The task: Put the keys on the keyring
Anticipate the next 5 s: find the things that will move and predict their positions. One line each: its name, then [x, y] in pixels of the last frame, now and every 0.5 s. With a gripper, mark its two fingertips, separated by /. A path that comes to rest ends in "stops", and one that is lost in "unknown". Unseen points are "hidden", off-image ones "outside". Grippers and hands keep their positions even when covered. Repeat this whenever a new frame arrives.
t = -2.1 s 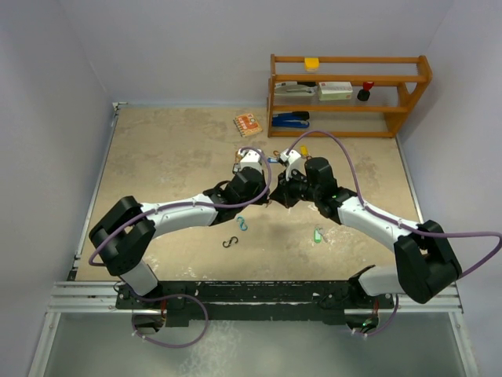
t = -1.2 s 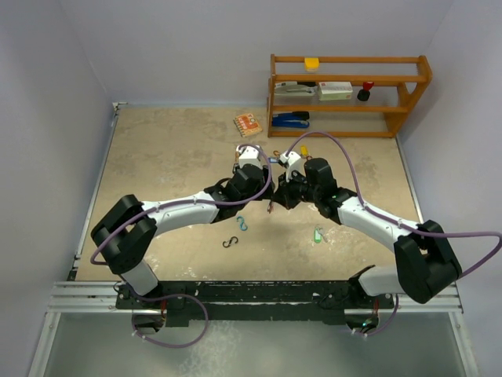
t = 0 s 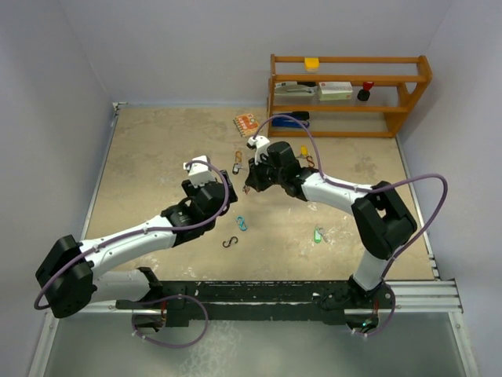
key with blue tag: hidden hidden hidden hidden hidden [310, 185] hidden [309, 203] [310, 204] hidden [310, 204]
robot's left gripper: [207, 190]/[230, 184] [207, 189]/[229, 183] [212, 195]/[234, 191] [215, 196]/[237, 192] stops
robot's right gripper: [246, 183]/[246, 183] [243, 185]/[252, 180] [287, 189]/[304, 188] [301, 196]/[318, 198] [299, 182]/[317, 184] [297, 177]/[314, 178] [295, 181]/[309, 182] [297, 195]/[311, 196] [305, 192]/[318, 192] [307, 204]/[316, 204] [308, 202]/[314, 202]

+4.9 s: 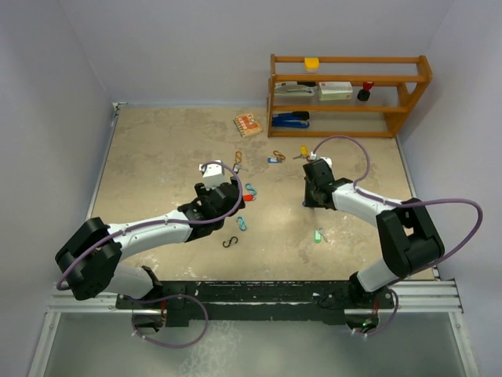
key with blue tag: [310, 204] [310, 203] [309, 201] [309, 198] [308, 195] stops
robot's left gripper: [217, 197]/[239, 193] [217, 197]/[239, 193] [217, 197]/[239, 193] [220, 199]/[241, 196] [226, 218]/[246, 217] [233, 220]/[253, 219] [240, 217]/[260, 216] [242, 217]/[260, 216] [239, 219]/[255, 219] [238, 221]/[252, 221] [240, 221]/[249, 221]
robot's right gripper: [308, 202]/[314, 202] [310, 203]/[313, 203] [314, 199]/[314, 199] [312, 185]/[312, 185] stops

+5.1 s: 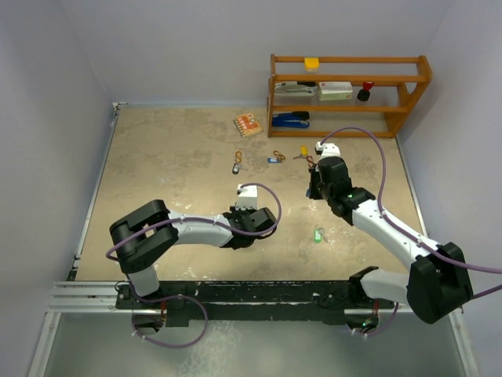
key with blue tag: [308, 192] [305, 193] [291, 198] [285, 200] [283, 200] stops
robot's left gripper: [243, 221]/[245, 221] [243, 220]/[245, 220] [262, 192]/[263, 192] [272, 190]/[273, 190] [277, 191]/[278, 192] [277, 193]/[279, 193] [278, 193]/[279, 193] [278, 193]/[279, 193] [277, 191]/[279, 191] stops
robot's right gripper: [311, 185]/[311, 185] [306, 187]/[306, 187] [293, 191]/[293, 191] [285, 193]/[285, 193] [284, 193]/[284, 193] [283, 193]/[283, 193] [283, 193]/[283, 193] [282, 194]/[282, 194] stops

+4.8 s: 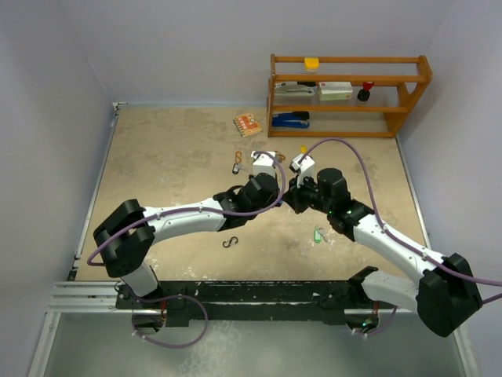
robot's left gripper: [277, 190]/[278, 190] [276, 187]/[277, 187] [266, 181]/[279, 182] [234, 185]/[251, 183] [214, 204]/[231, 200] [212, 208]/[229, 205] [216, 213]/[232, 211] [222, 219]/[238, 218] [220, 222]/[236, 221] stops
robot's right gripper: [281, 196]/[281, 196] [280, 197]/[280, 197] [281, 199]/[281, 199] [284, 196]/[284, 196] [277, 189]/[279, 188] [282, 184]/[298, 179] [302, 208]/[320, 208] [314, 216]/[330, 218] [315, 220]/[325, 221] [315, 223]/[323, 224] [314, 223]/[321, 224]

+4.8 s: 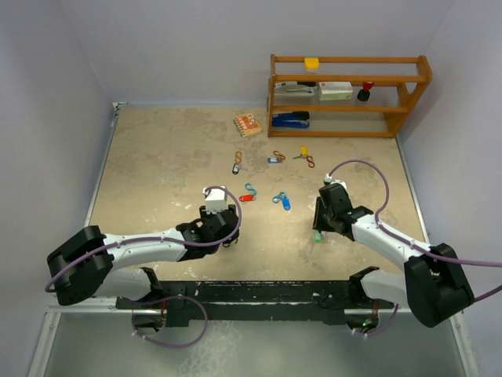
key with green tag: [319, 235] [319, 235] [318, 236] [318, 236] [315, 229] [310, 213] stops
robot's left gripper: [220, 222]/[235, 222] [220, 222]/[235, 222] [220, 223]/[235, 222] [220, 223]/[235, 223] [220, 223]/[235, 223] [219, 223]/[235, 223] [218, 226]/[234, 226] [225, 234]/[240, 235] [228, 240]/[243, 242] stops
robot's right gripper: [314, 223]/[321, 224] [314, 223]/[320, 224] [315, 224]/[318, 224] [317, 224]/[317, 224] [316, 213]/[316, 213] [313, 204]/[313, 204] stops

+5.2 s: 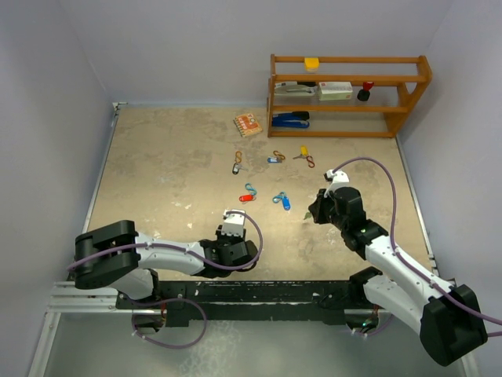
key with green tag: [307, 215] [307, 216] [302, 216] [295, 216] [292, 217] [291, 219] [290, 220] [287, 216] stops
robot's left gripper: [231, 243]/[239, 244] [234, 243]/[235, 243] [248, 228]/[249, 228] [266, 213]/[267, 214] [276, 214]/[278, 214] [280, 212]/[281, 213] [282, 213]/[283, 213] [283, 213]/[284, 213] [278, 205]/[279, 205] [281, 206]/[283, 206] [282, 207]/[283, 207]
robot's right gripper: [310, 206]/[310, 206] [309, 206]/[309, 206] [304, 208]/[304, 208] [292, 208]/[292, 208] [286, 208]/[286, 208] [284, 209]/[284, 209] [284, 208]/[284, 208] stops

